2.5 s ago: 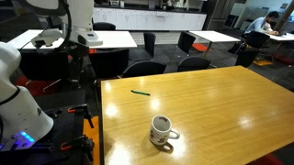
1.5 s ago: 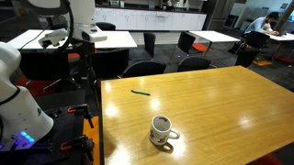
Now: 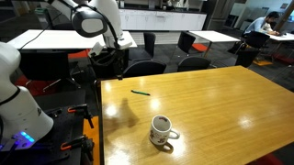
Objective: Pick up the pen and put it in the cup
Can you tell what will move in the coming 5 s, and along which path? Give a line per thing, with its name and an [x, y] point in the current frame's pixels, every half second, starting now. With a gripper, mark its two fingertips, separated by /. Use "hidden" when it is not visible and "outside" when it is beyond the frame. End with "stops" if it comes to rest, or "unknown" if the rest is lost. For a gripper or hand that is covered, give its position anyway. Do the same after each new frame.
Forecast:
gripper: [122, 79]/[123, 70] [126, 79]/[129, 71] [129, 83]/[133, 75] [132, 86]/[135, 79] [135, 88]/[138, 81] [136, 89]/[138, 81] [137, 91]/[140, 83] [138, 93]/[142, 84] [139, 93]/[143, 85] [139, 95]/[143, 87] [140, 95]/[143, 90]

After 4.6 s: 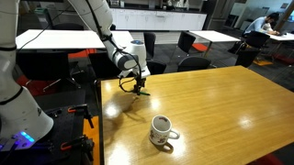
green pen: [141, 93] [141, 93] [141, 92] [141, 90] [140, 86] [138, 84] [139, 84] [140, 84] [141, 87] [142, 90] [142, 95]
gripper: [139, 95]/[143, 87] [141, 95]/[143, 91] [142, 94]/[142, 93] [142, 91]/[143, 90] [141, 86]/[141, 85] [139, 84]/[139, 83] [136, 82]/[136, 81] [139, 84]/[140, 84] [142, 88]/[143, 87] [143, 91]/[144, 90] [142, 95]/[144, 95]

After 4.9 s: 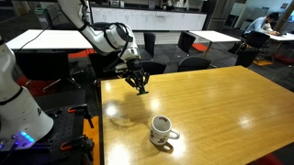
green pen: [142, 94] [141, 99] [140, 102] [140, 102] [145, 103] [151, 105] [155, 107] [157, 111] [159, 115] [160, 119] [161, 123]
gripper: [142, 94]/[144, 93] [140, 100]/[142, 99] [140, 104]/[142, 103] [140, 104]/[142, 103] [140, 108]/[142, 107] [148, 107]/[151, 107] [156, 107]/[159, 106] [157, 111]/[159, 111] [157, 117]/[160, 116] [163, 118]/[165, 117] [163, 118]/[168, 116]

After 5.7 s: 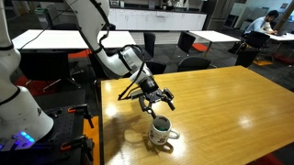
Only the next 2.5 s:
gripper: [156, 118]/[173, 110] [154, 111]/[172, 103] [153, 99]/[168, 89] [154, 92]/[163, 81] [151, 95]/[156, 85] [145, 99]/[147, 90]

